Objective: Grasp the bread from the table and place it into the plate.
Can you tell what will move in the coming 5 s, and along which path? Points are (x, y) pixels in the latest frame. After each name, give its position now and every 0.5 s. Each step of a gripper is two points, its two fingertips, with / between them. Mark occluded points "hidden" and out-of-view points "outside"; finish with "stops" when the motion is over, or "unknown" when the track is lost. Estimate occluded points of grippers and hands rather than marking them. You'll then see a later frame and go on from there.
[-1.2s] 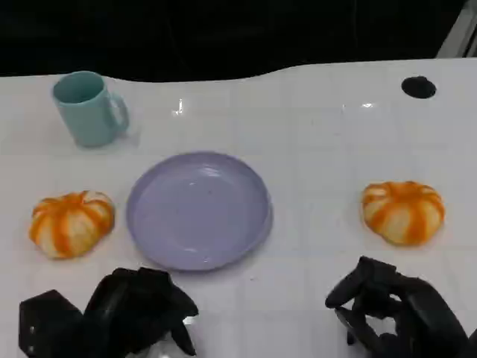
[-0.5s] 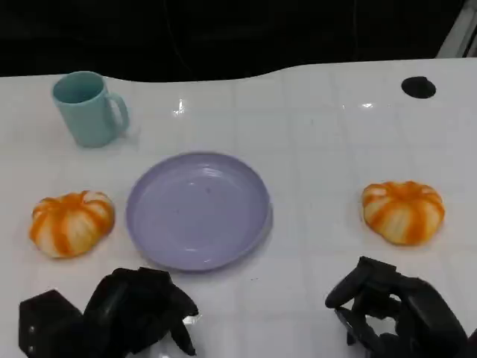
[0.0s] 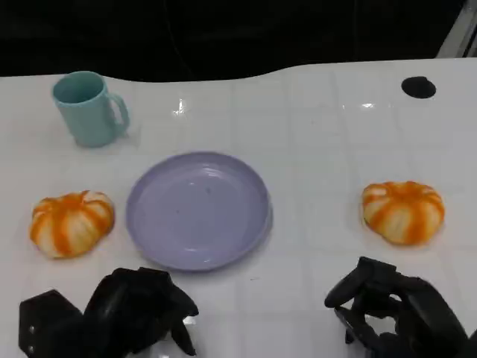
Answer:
orange striped bread roll: (403, 212) (403, 212) (403, 212) (403, 212) (403, 212) (402, 211) (400, 209) (399, 207) (366, 201) (312, 193) (262, 187)
right gripper: (335, 308)/(326, 304) (355, 283)/(341, 248) (373, 263)/(355, 201) (384, 265)/(364, 190) (392, 261)/(371, 184) (393, 254)/(374, 183) (387, 242)/(371, 191) (383, 237)/(371, 200) (353, 234)/(341, 199) (303, 227)/(288, 192) (256, 222)/(239, 186)

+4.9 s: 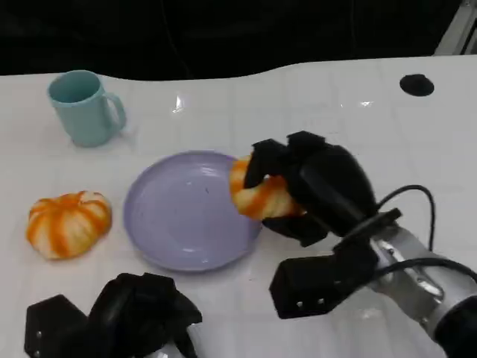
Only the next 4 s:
orange striped bread roll: (268, 187) (235, 187) (206, 193) (194, 217) stops
right gripper: (262, 222)/(246, 186) (231, 222)/(212, 185) (204, 222)/(180, 178) (198, 226)/(170, 156) (230, 240)/(202, 165) (270, 252)/(248, 190) (302, 273)/(283, 231) (332, 296)/(315, 277) (356, 314)/(341, 314)

